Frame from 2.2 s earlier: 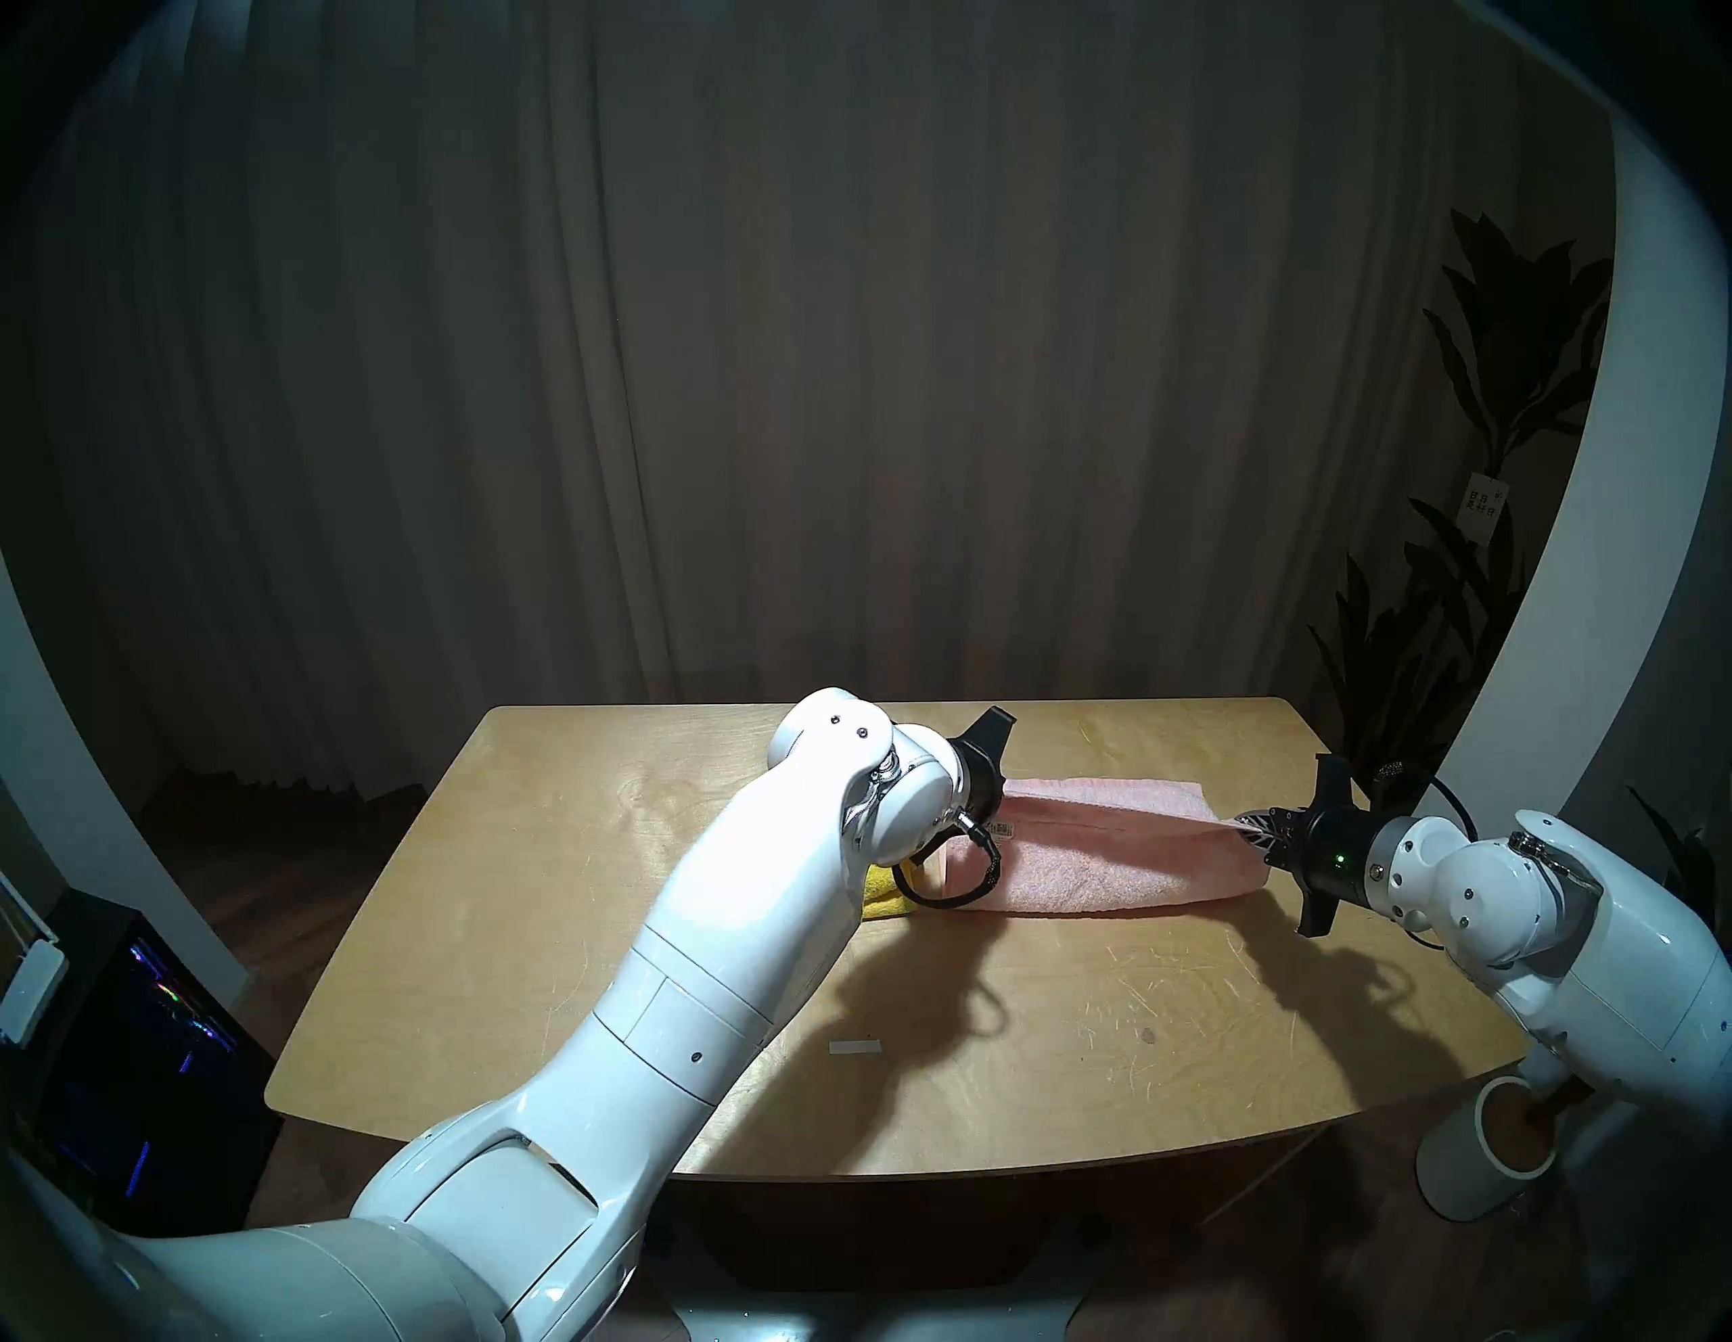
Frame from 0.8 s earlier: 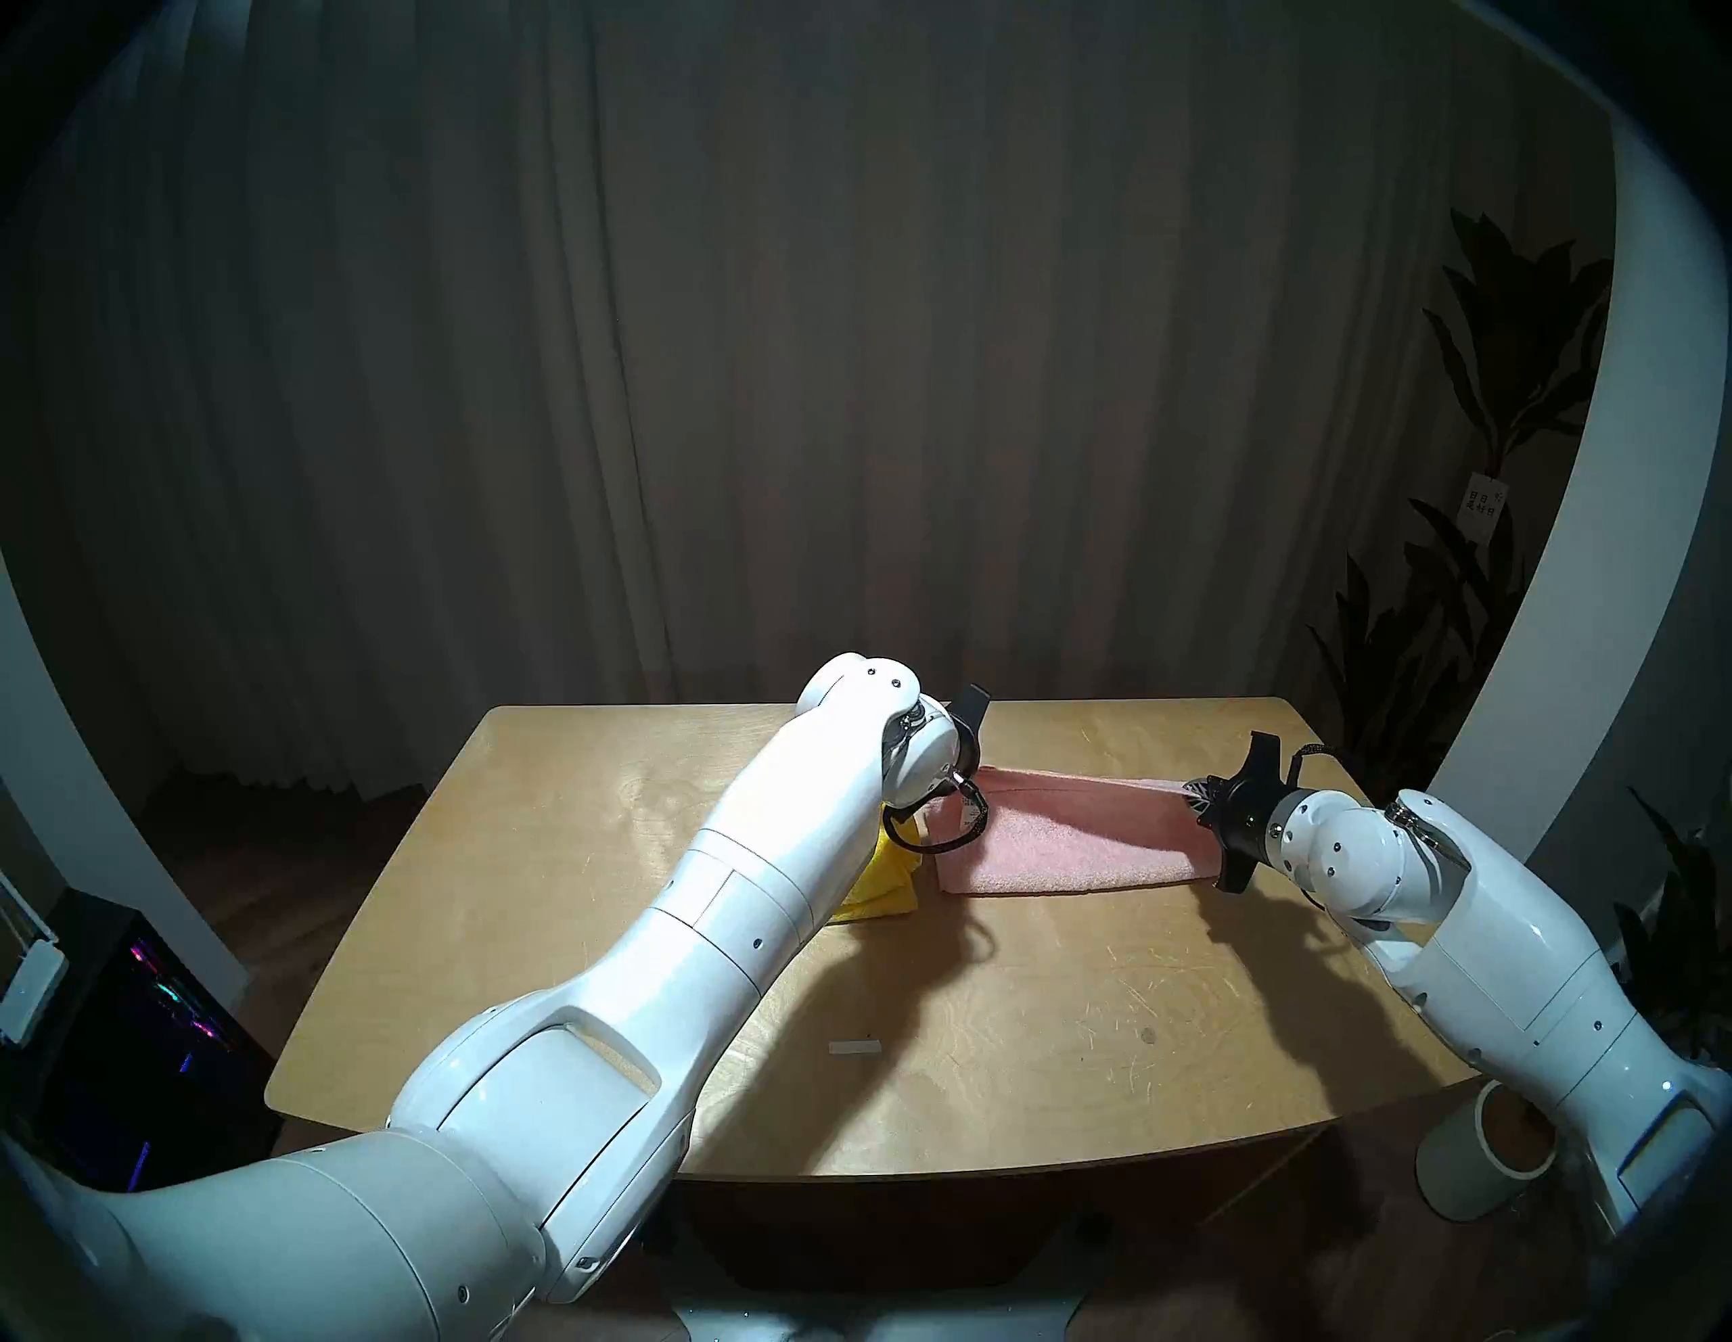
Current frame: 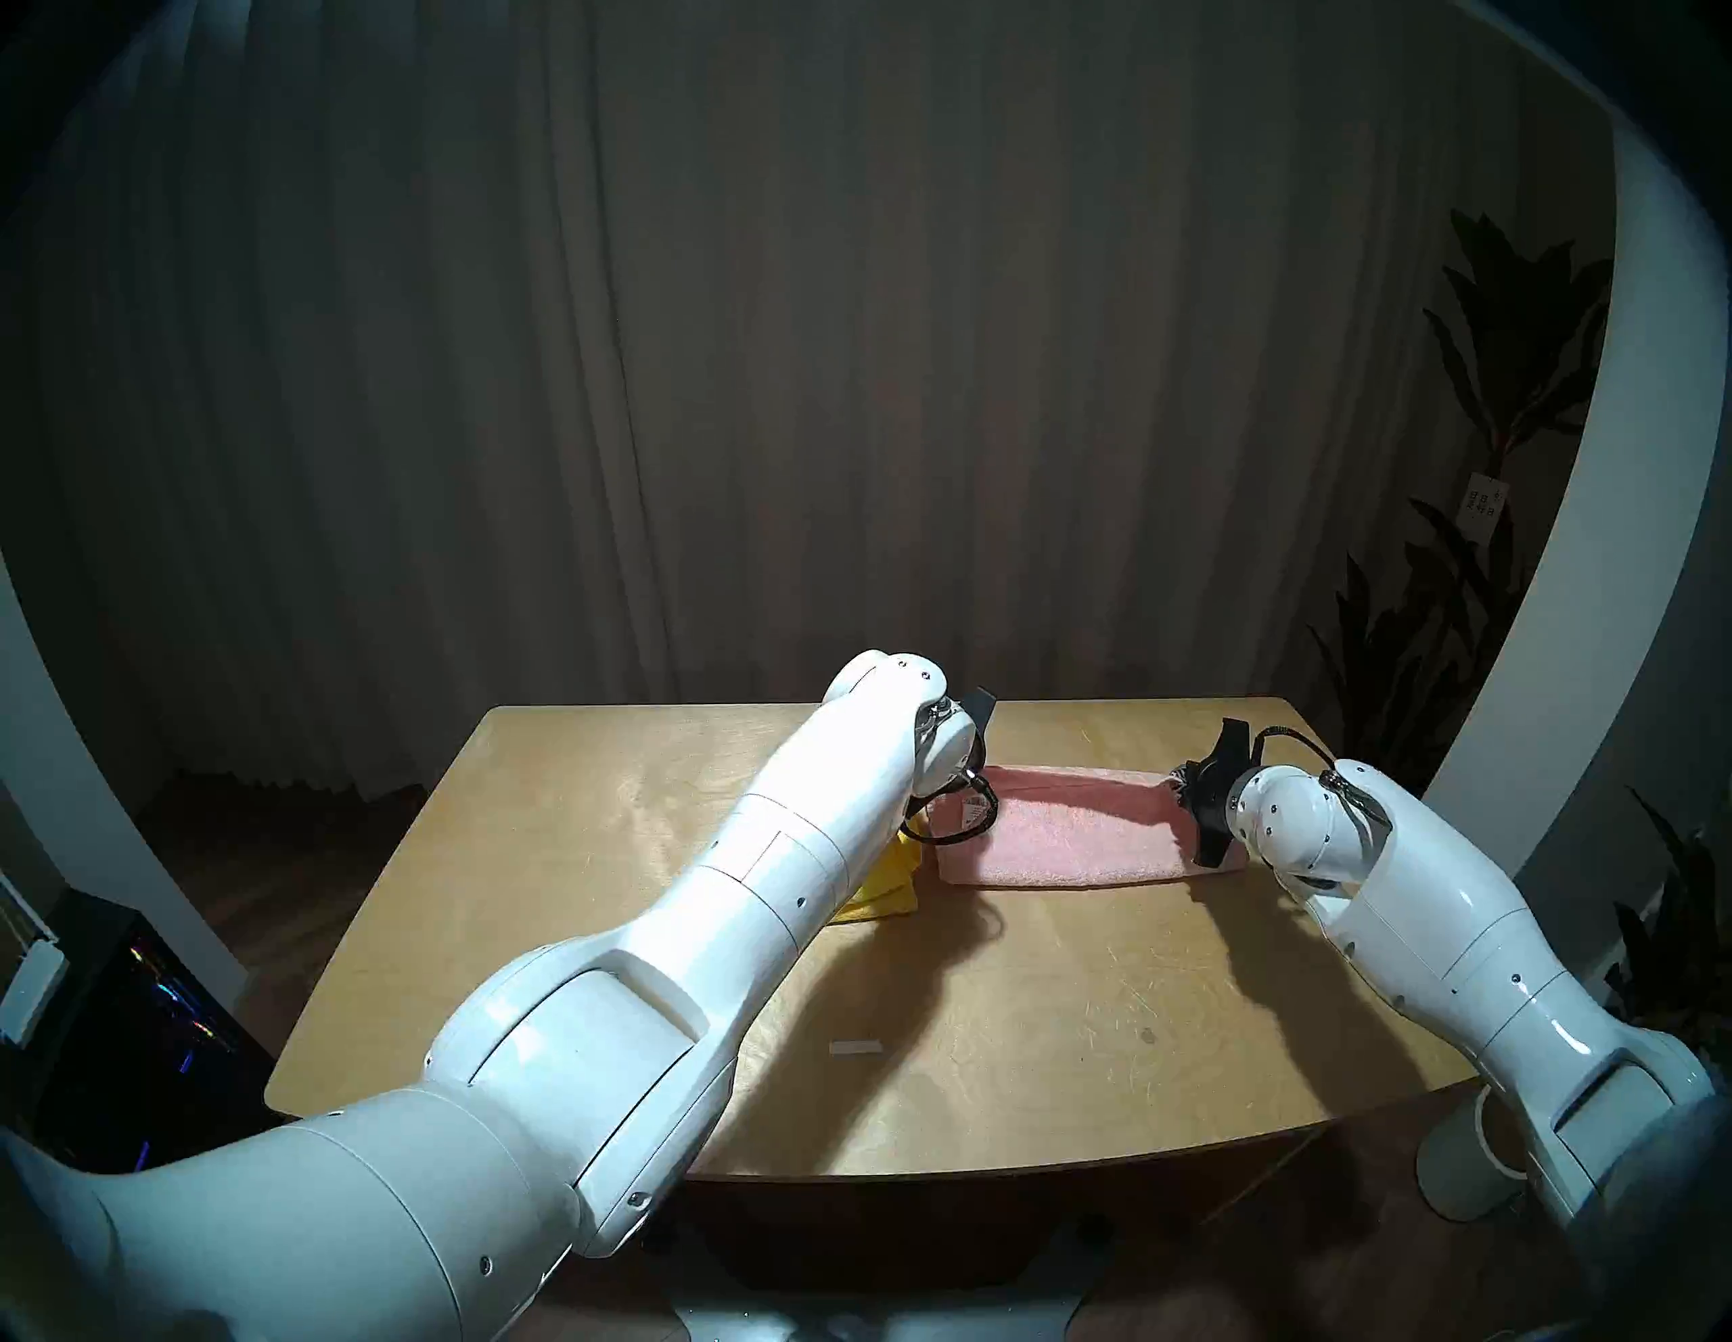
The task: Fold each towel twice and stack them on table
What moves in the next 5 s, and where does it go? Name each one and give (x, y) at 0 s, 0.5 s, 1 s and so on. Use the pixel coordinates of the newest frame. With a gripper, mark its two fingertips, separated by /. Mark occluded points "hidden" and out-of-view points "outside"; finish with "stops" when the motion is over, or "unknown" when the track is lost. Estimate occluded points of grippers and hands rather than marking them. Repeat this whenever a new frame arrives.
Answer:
robot's left gripper: (968, 766)/(970, 765) (969, 764)/(970, 762) (943, 773)/(974, 738) (974, 723)/(1018, 671) (1004, 707)/(1049, 653) (914, 705)/(956, 652) (818, 707)/(857, 655) (770, 707)/(807, 655) (742, 728)/(780, 678) (746, 729)/(784, 679) (761, 720)/(799, 670)
robot's right gripper: (1171, 776)/(1172, 774) (1170, 769)/(1170, 767) (1175, 771)/(1179, 738) (1168, 747)/(1167, 702) (1167, 710)/(1165, 668) (1170, 763)/(1164, 696) (1182, 795)/(1172, 727) (1188, 791)/(1176, 721) (1207, 814)/(1191, 743) (1219, 872)/(1197, 799) (1239, 911)/(1212, 838)

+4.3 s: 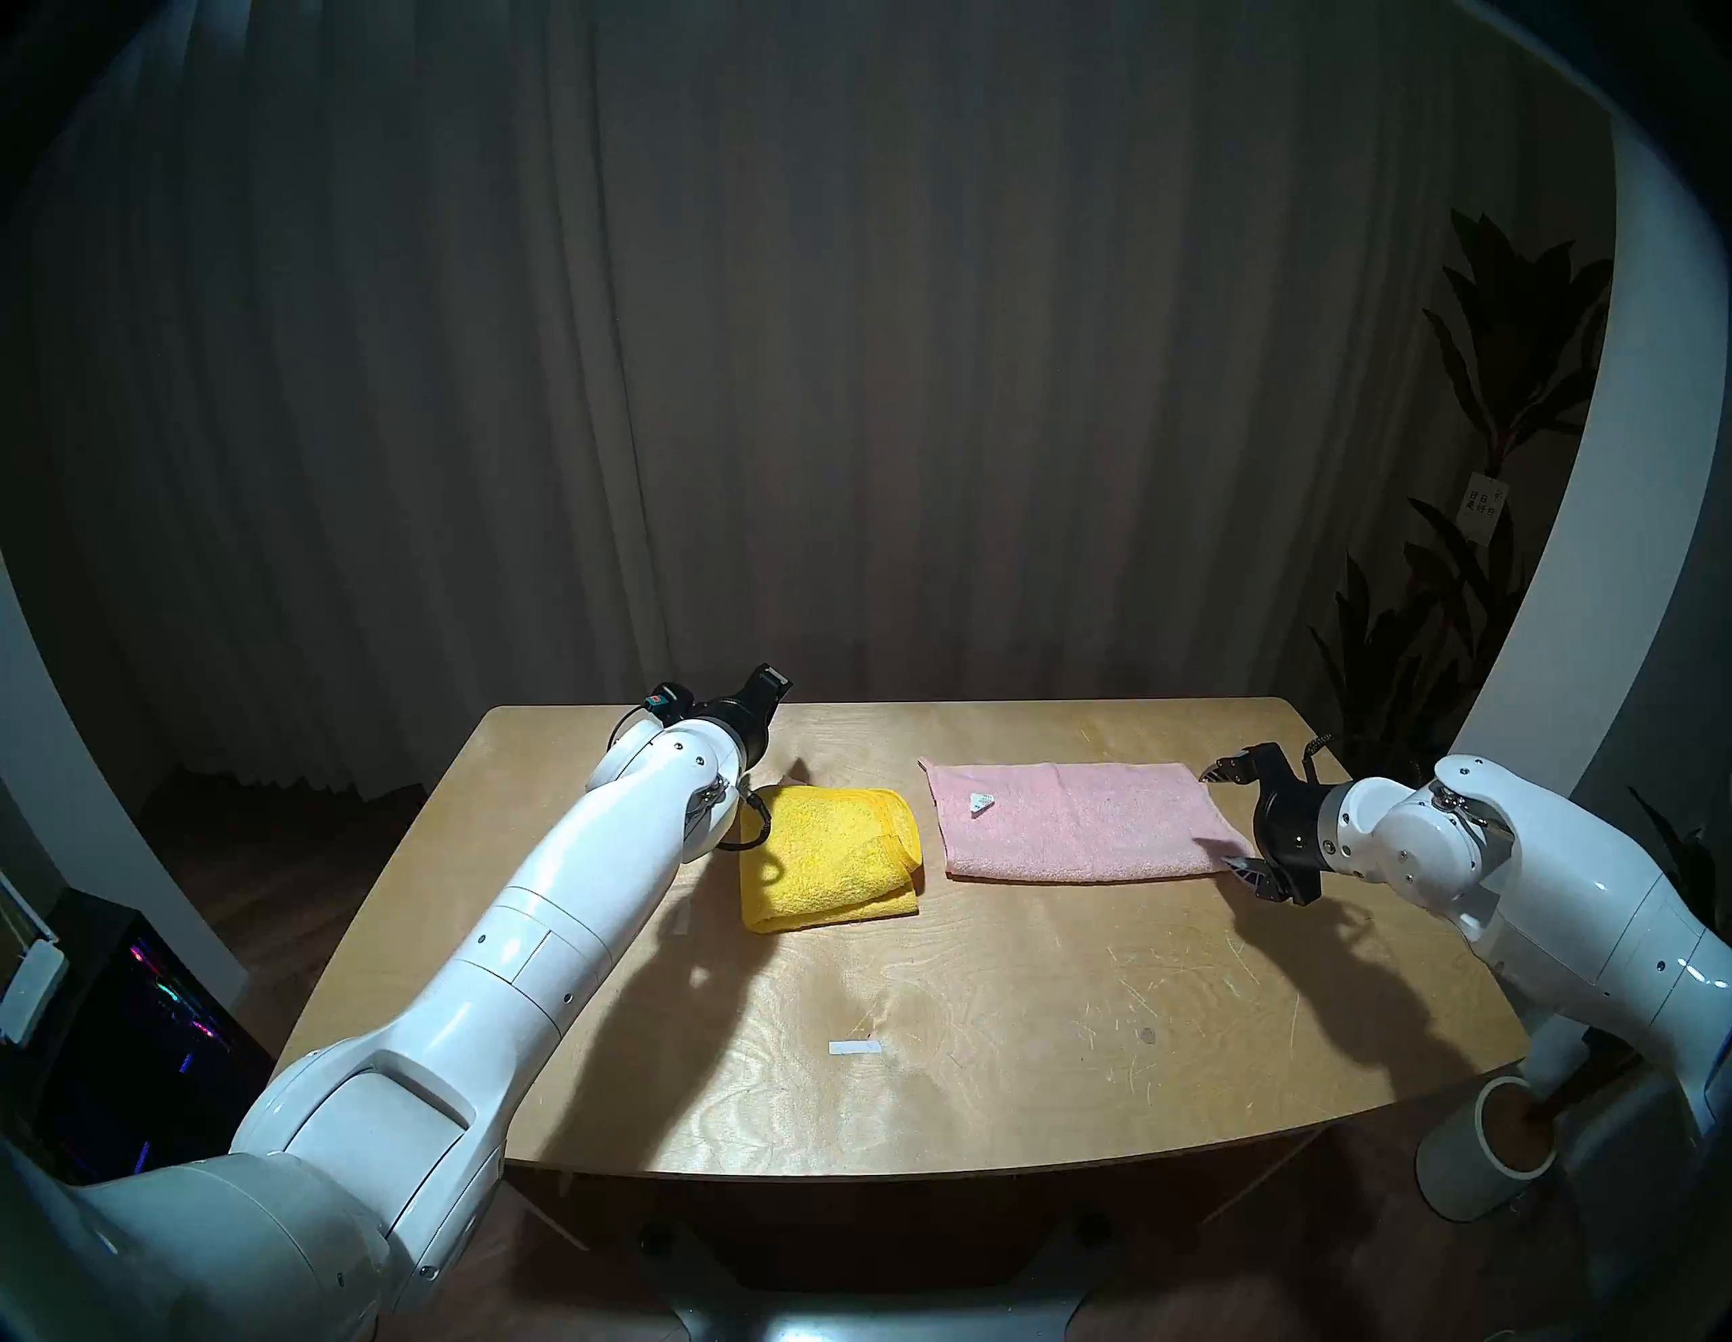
robot's left gripper: (742, 733)/(780, 683) (755, 721)/(794, 670) (763, 725)/(801, 675) (761, 724)/(799, 674) (741, 720)/(779, 669) (725, 733)/(762, 682) (702, 757)/(746, 708) (676, 747)/(718, 694) (660, 751)/(699, 696) stops
robot's right gripper: (1219, 849)/(1199, 777) (1221, 903)/(1195, 830) (1306, 914)/(1277, 842) (1336, 932)/(1309, 860) (1311, 912)/(1294, 839) (1315, 899)/(1312, 829) (1269, 892)/(1271, 826) (1234, 865)/(1229, 802) (1224, 863)/(1214, 802) stops

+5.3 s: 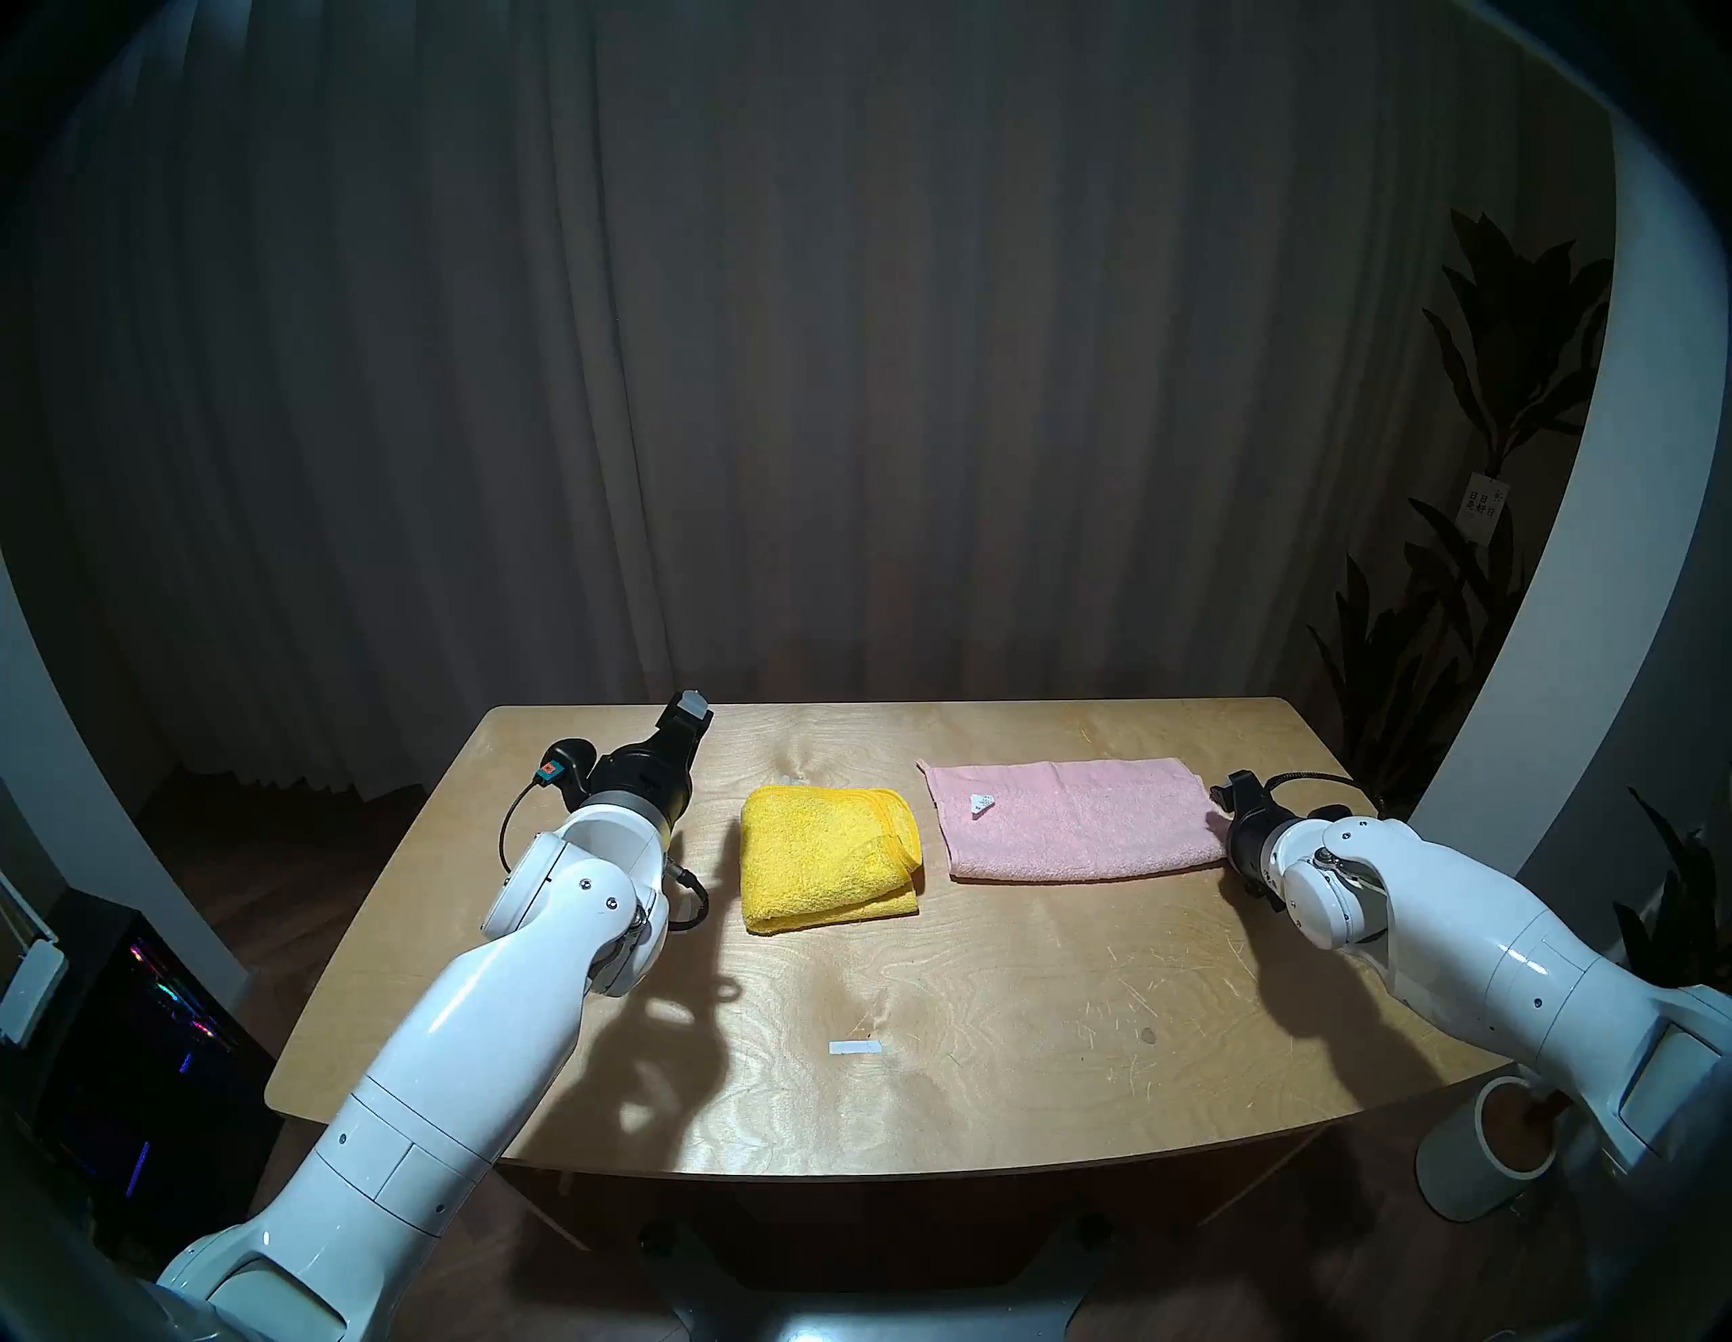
pink towel: (1082, 820) (1080, 820) (1078, 820) (1056, 818) (1040, 812) (1030, 810) (1019, 814) (1008, 818) stops
robot's left gripper: (659, 756)/(696, 700) (655, 756)/(692, 698) (659, 754)/(695, 695) (633, 747)/(666, 687) (584, 764)/(613, 701) (518, 777)/(542, 711) (477, 786)/(500, 717) (453, 795)/(475, 724) (443, 805)/(464, 733) (441, 806)/(463, 735) (488, 800)/(517, 733)
robot's right gripper: (1228, 852)/(1209, 792) (1220, 854)/(1209, 822) (1216, 827)/(1215, 825) (1190, 754)/(1188, 752) (1111, 753)/(1109, 752) (1043, 772)/(1042, 772) (994, 777)/(992, 777) (966, 801)/(964, 801) (958, 818)/(956, 818) (969, 833)/(925, 844) (965, 861)/(909, 864)

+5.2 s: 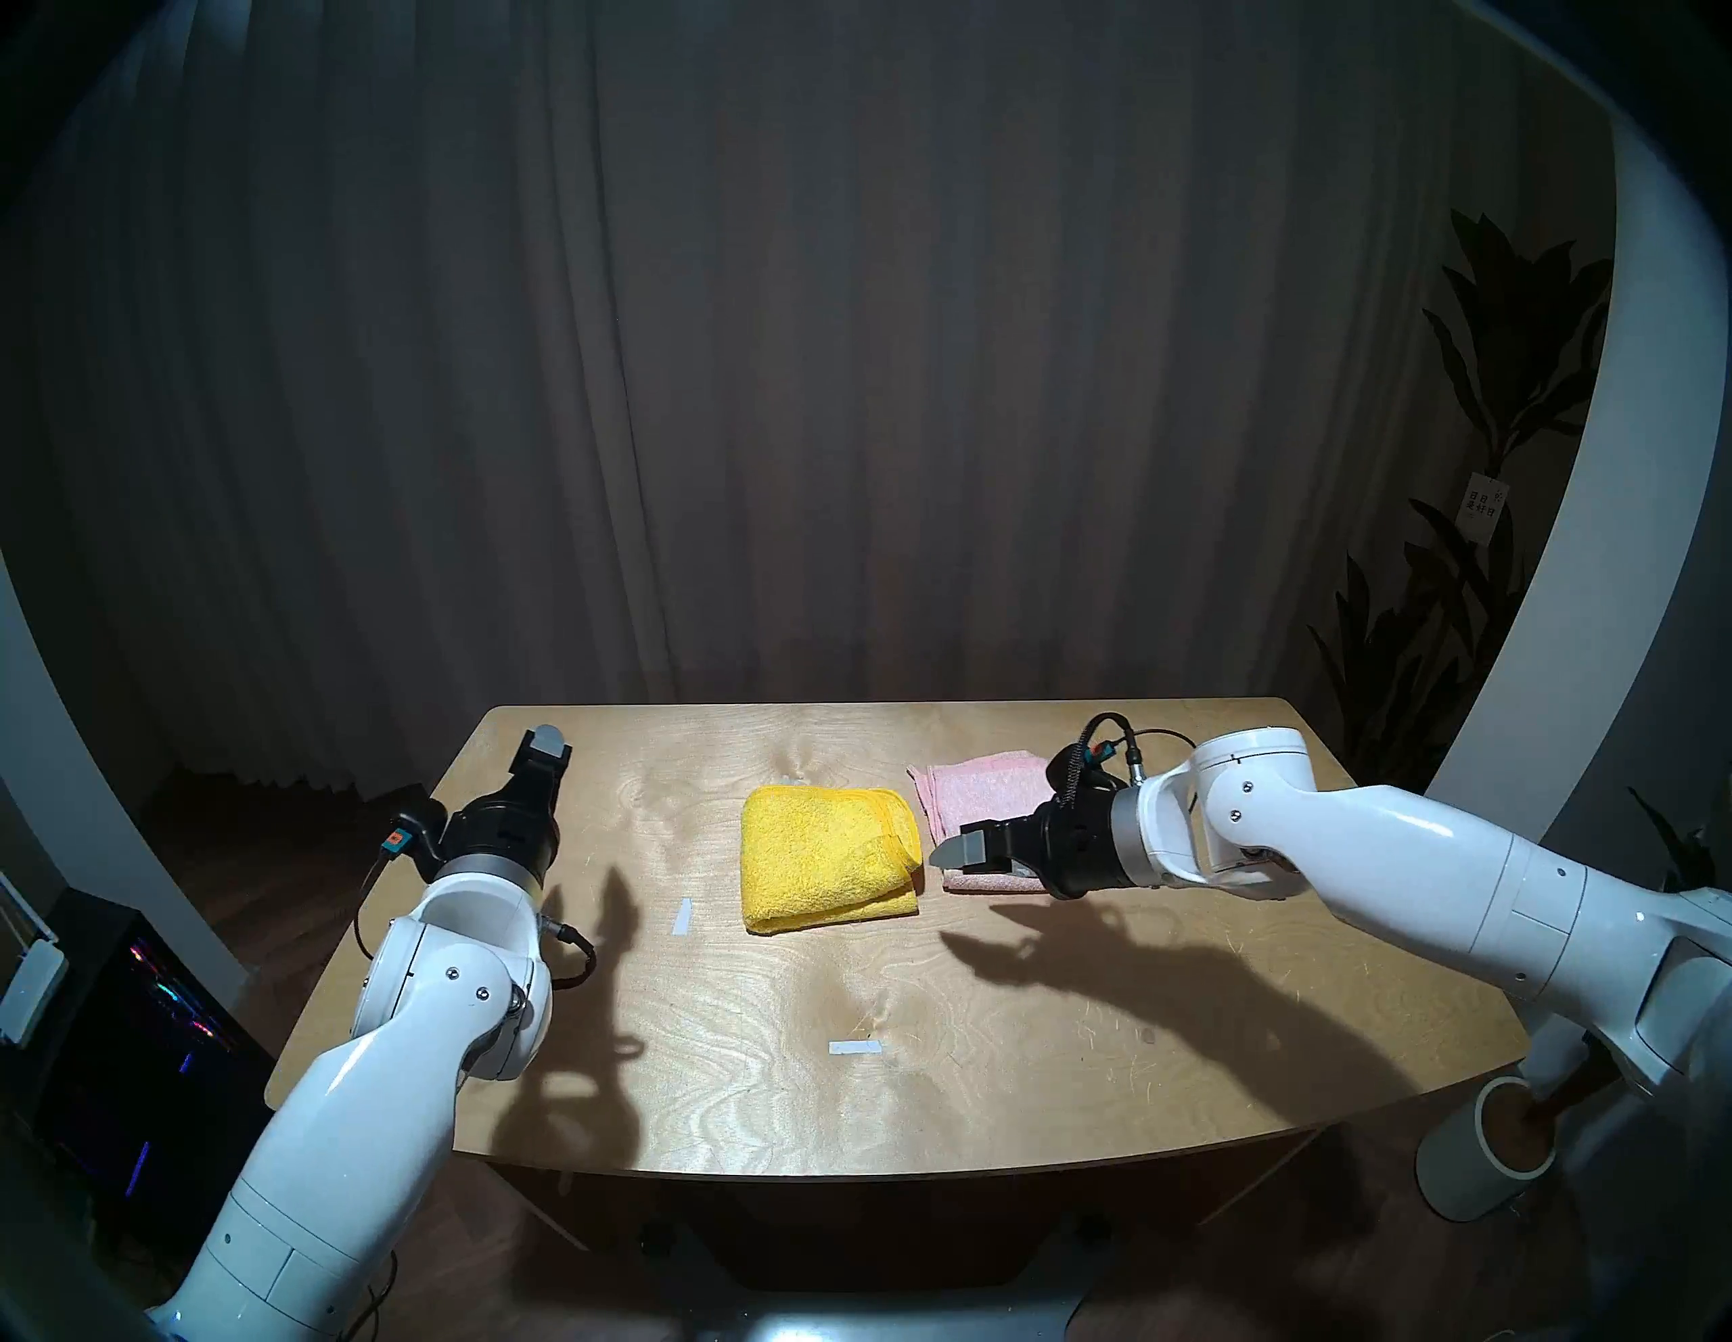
robot's left gripper: (522, 797)/(554, 732) (639, 800)/(674, 738) (779, 823)/(821, 765) (864, 826)/(911, 770) (860, 815)/(904, 758) (915, 842)/(950, 771) (932, 884)/(959, 810) (961, 911)/(989, 839) (953, 899)/(980, 830) (953, 885)/(980, 818) (956, 876)/(983, 811)
robot's right gripper: (986, 868)/(932, 860) (1060, 909)/(1014, 876) (1112, 926)/(1079, 870) (1149, 896)/(1137, 822) (1180, 890)/(1180, 811) (1208, 866)/(1208, 790) (1175, 866)/(1170, 794) (1148, 884)/(1140, 813) (1137, 896)/(1127, 827) (1119, 883)/(1108, 816) (1100, 875)/(1087, 811)

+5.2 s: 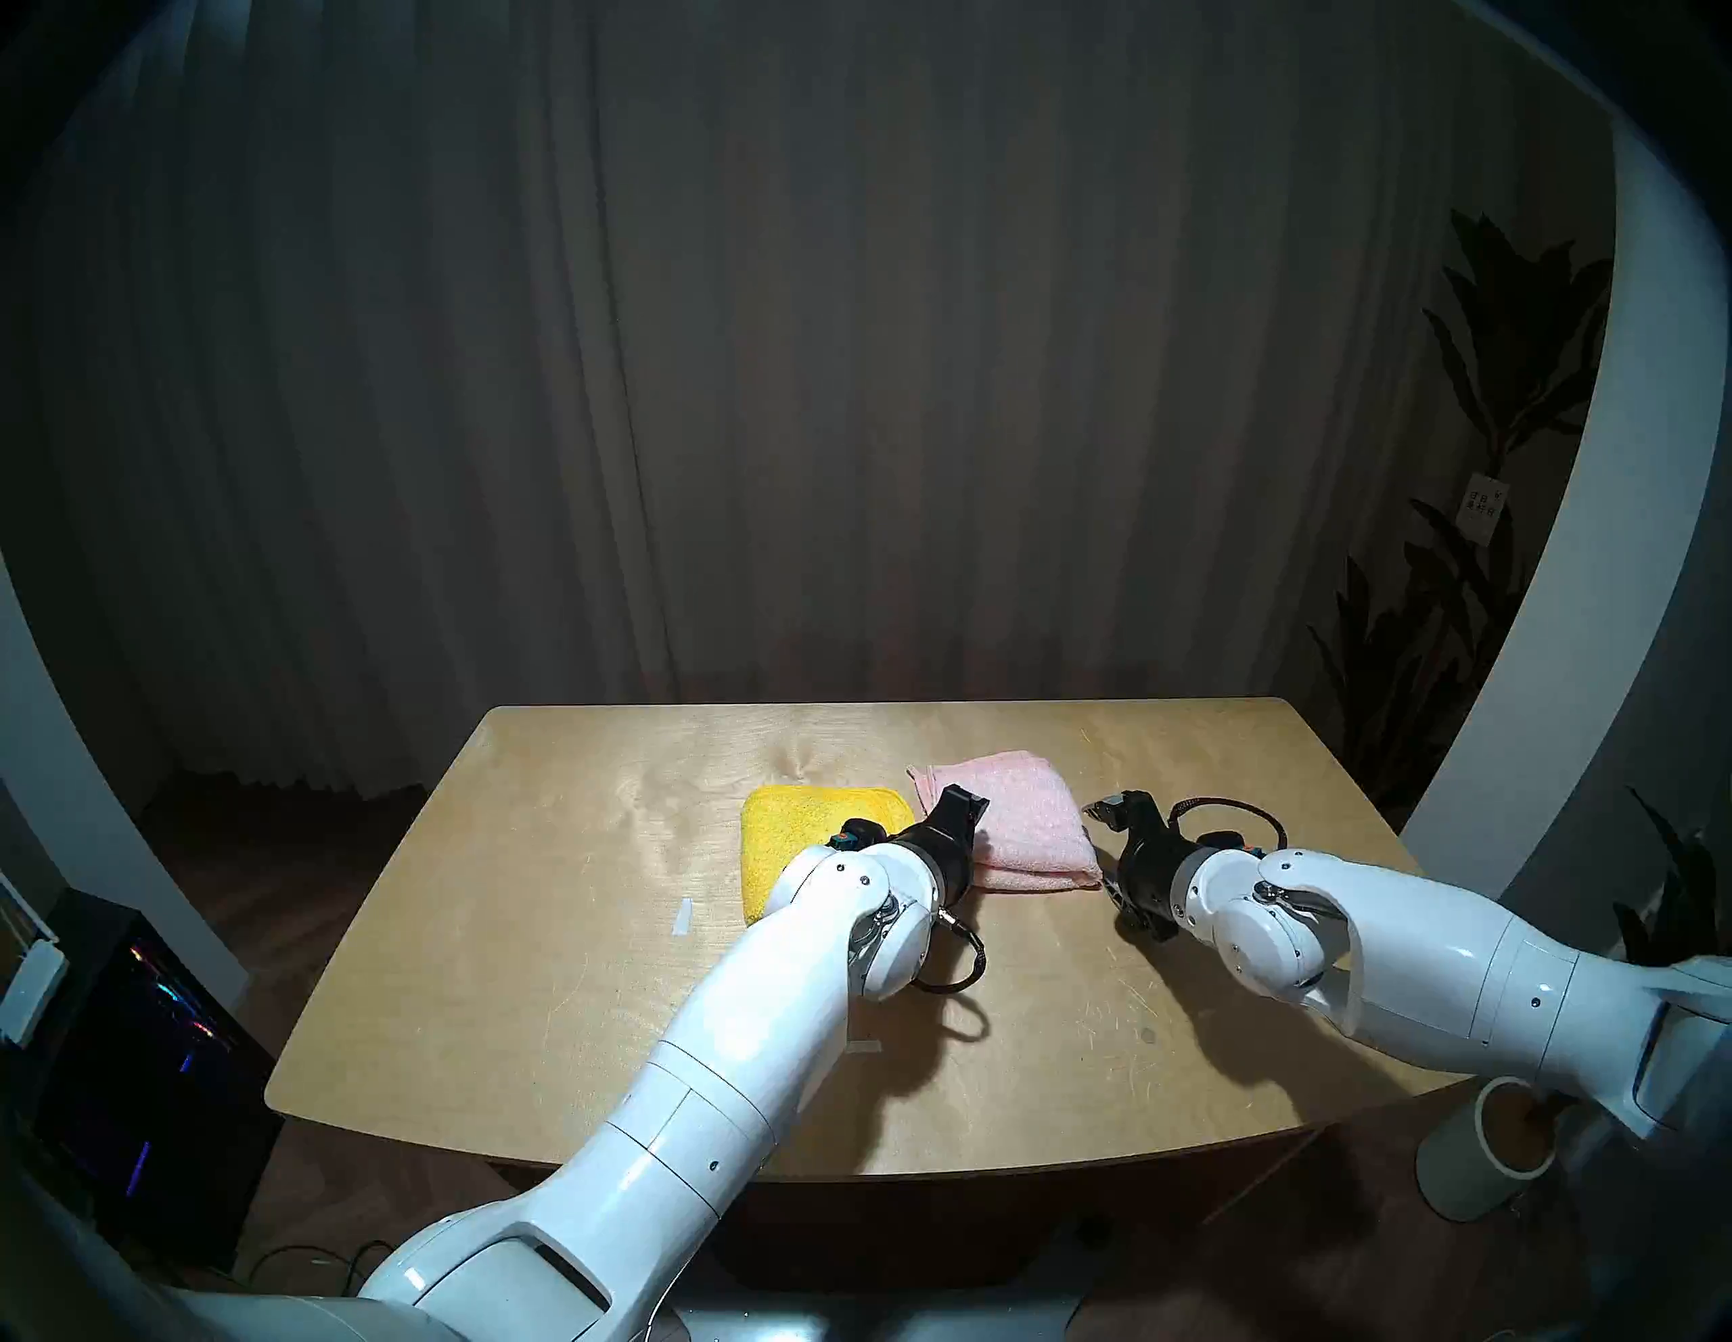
pink towel: (1004, 823) (1004, 823) (1005, 819) (1006, 799) (1004, 773) (969, 738) (908, 702) (851, 716) (812, 759) (798, 786) (802, 783)
robot's left gripper: (957, 874)/(985, 809) (969, 860)/(974, 848) (977, 839)/(978, 838) (972, 819)/(973, 817) (960, 767)/(961, 765) (917, 712)/(918, 710) (848, 655)/(849, 653) (798, 682)/(799, 680) (740, 717)/(741, 715) (764, 759)/(765, 757) (762, 750)/(763, 748)
robot's right gripper: (1095, 873)/(1082, 809) (1082, 862)/(1080, 850) (1078, 848)/(1078, 846) (1094, 795)/(1094, 792) (1094, 750)/(1094, 748) (1063, 707)/(1063, 704) (1000, 669)/(1000, 667) (957, 674)/(957, 671) (955, 696)/(955, 694) (949, 738)/(948, 735) (929, 780)/(929, 777)

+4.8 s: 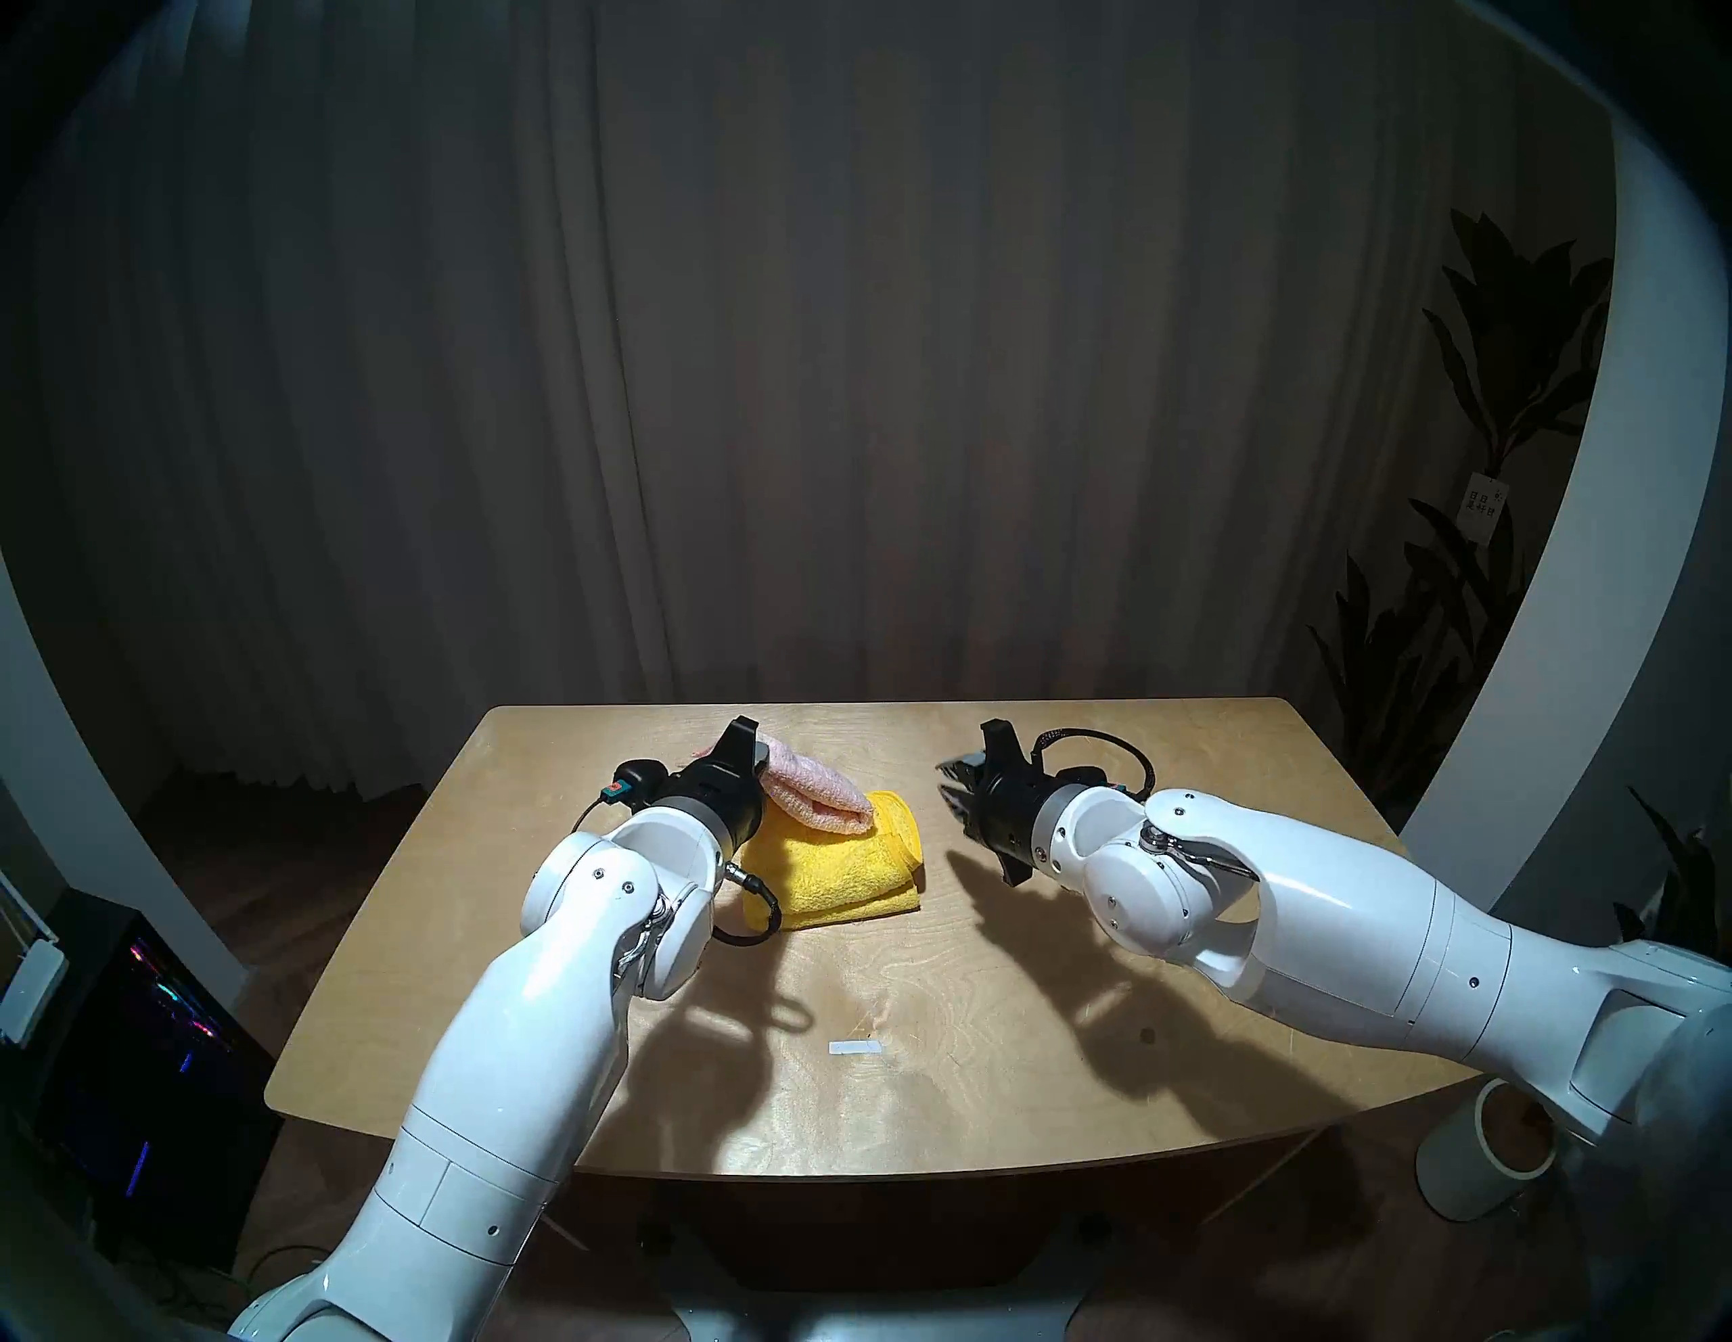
pink towel: (801, 787) (803, 778) (805, 768) (806, 760) (793, 751) (789, 746) (809, 757) (827, 773) (834, 806) (839, 834) (847, 833)
robot's left gripper: (764, 753)/(765, 751) (763, 746)/(763, 744) (764, 721)/(765, 719) (769, 719)/(769, 717) (771, 716)/(772, 714) (761, 712)/(761, 710) (774, 728)/(774, 726) (777, 764)/(778, 762) (783, 824)/(783, 822) (788, 874)/(789, 872) (758, 880)/(765, 864)
robot's right gripper: (937, 776)/(936, 774) (906, 806)/(901, 729) (891, 811)/(884, 736) (860, 813)/(856, 739) (833, 808)/(830, 736) (832, 747)/(831, 744) (871, 714)/(871, 710) (882, 768)/(882, 765) (892, 816)/(892, 814) (903, 867)/(903, 864) (921, 869)/(919, 859)

